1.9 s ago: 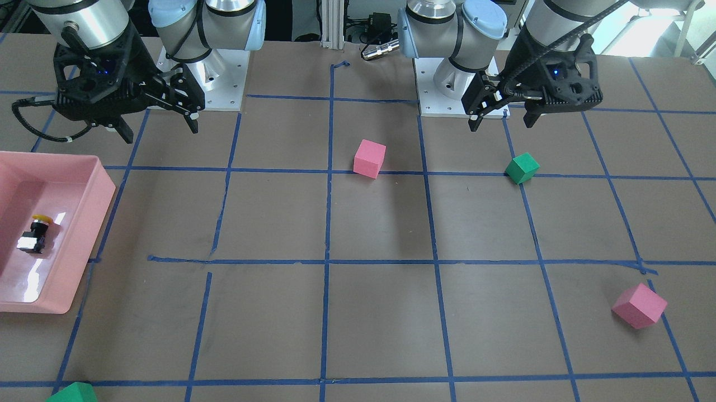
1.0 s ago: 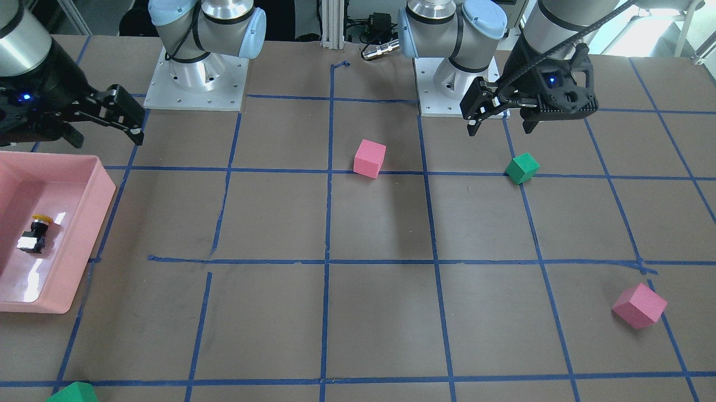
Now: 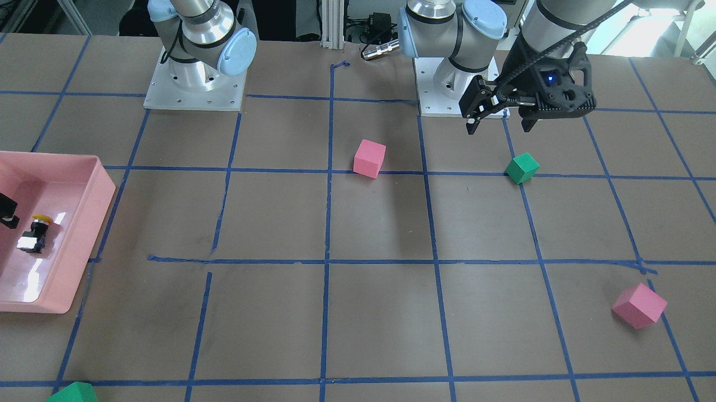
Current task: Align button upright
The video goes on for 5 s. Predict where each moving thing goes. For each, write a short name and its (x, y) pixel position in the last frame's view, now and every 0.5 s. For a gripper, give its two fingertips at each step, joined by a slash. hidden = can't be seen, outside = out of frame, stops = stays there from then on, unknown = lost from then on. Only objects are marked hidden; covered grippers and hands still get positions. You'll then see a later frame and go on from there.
yellow-capped push button: (35, 233) (35, 233) (35, 233) (35, 233) (35, 233) (35, 233) (31, 232) (33, 230) (77, 231) (122, 231) hidden
robot's left gripper: (522, 129)/(471, 132) (522, 128)/(471, 131) (522, 128)/(472, 131) (522, 128)/(472, 131) (522, 128)/(472, 131) (525, 127)/(474, 131) (529, 127)/(478, 131) (529, 128)/(478, 132) (527, 123)/(477, 127) (516, 99)/(467, 103) (503, 94)/(458, 97)
robot's right gripper: (13, 223)/outside (41, 234)/outside (40, 236)/outside (44, 236)/(1, 236) (49, 242)/(7, 242) (54, 246)/(12, 246) (58, 242)/(30, 242) (42, 238)/(23, 238) (6, 232)/outside (85, 237)/(58, 237) (253, 253)/(229, 253)

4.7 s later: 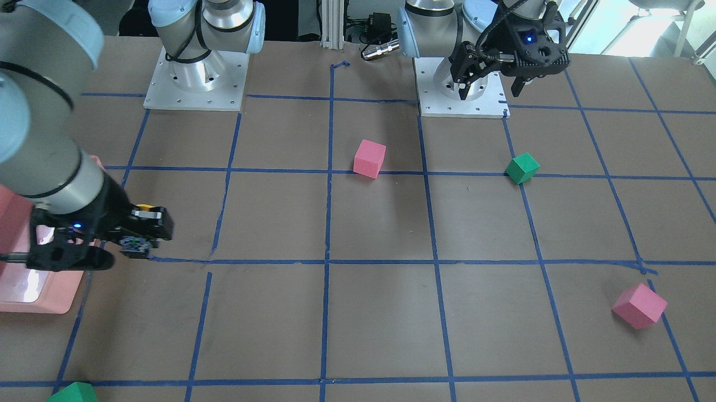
yellow-capped push button: (139, 231) hidden hidden hidden hidden hidden (336, 258) stops
robot's left gripper: (511, 95)/(464, 98) (500, 96)/(455, 99) (479, 129)/(436, 130) (465, 140)/(423, 140) (463, 146)/(421, 146) (450, 158)/(408, 155) (428, 167)/(386, 162) (407, 178)/(366, 173) (391, 199)/(352, 193) (381, 217)/(342, 210) (368, 232)/(333, 225)
robot's right gripper: (151, 241)/(125, 242) (300, 254)/(278, 255) (339, 261)/(320, 262) (348, 263)/(329, 265) (347, 261)/(328, 264) (355, 252)/(315, 258) (307, 234)/(259, 241) (185, 193)/(126, 201) (144, 170)/(85, 177) (139, 166)/(78, 173) (167, 164)/(105, 167)

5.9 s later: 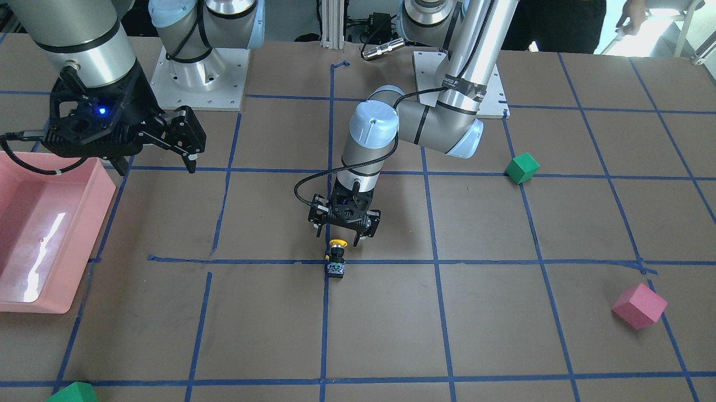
yellow-capped push button: (336, 258) (336, 258) (336, 257) (340, 247) (343, 236) (347, 225) (340, 218) (334, 211) (329, 206) (327, 209) (328, 212)
robot's left gripper: (353, 244)/(319, 235) (351, 251)/(317, 243) (347, 252)/(322, 245) (344, 242)/(327, 238) (350, 221)/(332, 220) (345, 203)/(328, 207) (325, 188)/(311, 196) (323, 190)/(313, 200) (324, 194)/(315, 205) stops

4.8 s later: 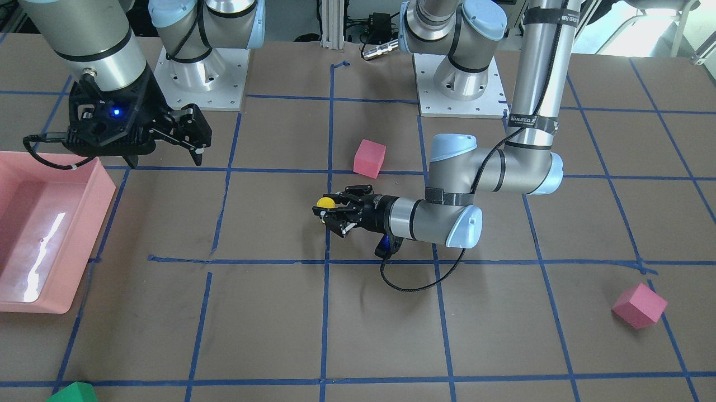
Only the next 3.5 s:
robot's left gripper: (322, 198)/(313, 209) (324, 199)/(315, 211) (337, 197)/(321, 221) (371, 202)/(352, 231) (428, 211)/(406, 237) (504, 201)/(467, 216) (535, 166)/(489, 175) (549, 148)/(498, 152)

